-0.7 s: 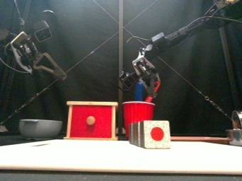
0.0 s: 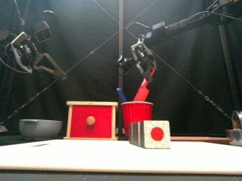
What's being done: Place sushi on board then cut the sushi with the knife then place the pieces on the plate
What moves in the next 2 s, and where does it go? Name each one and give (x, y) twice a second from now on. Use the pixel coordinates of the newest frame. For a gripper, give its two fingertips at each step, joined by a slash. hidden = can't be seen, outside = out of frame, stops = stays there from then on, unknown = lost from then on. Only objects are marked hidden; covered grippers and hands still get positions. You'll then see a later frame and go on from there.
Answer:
red plastic knife: (142, 93) (144, 65) (124, 53) (126, 62) (129, 67)
robot's left gripper: (65, 75)/(65, 75) (66, 62)/(66, 61) (71, 52)/(68, 41) (86, 54)/(79, 37) (107, 80)/(105, 66)
robot's right gripper: (145, 72)/(146, 73) (151, 42)/(151, 43) (148, 46)/(148, 47) (157, 53)/(156, 55) (161, 60)/(160, 61)

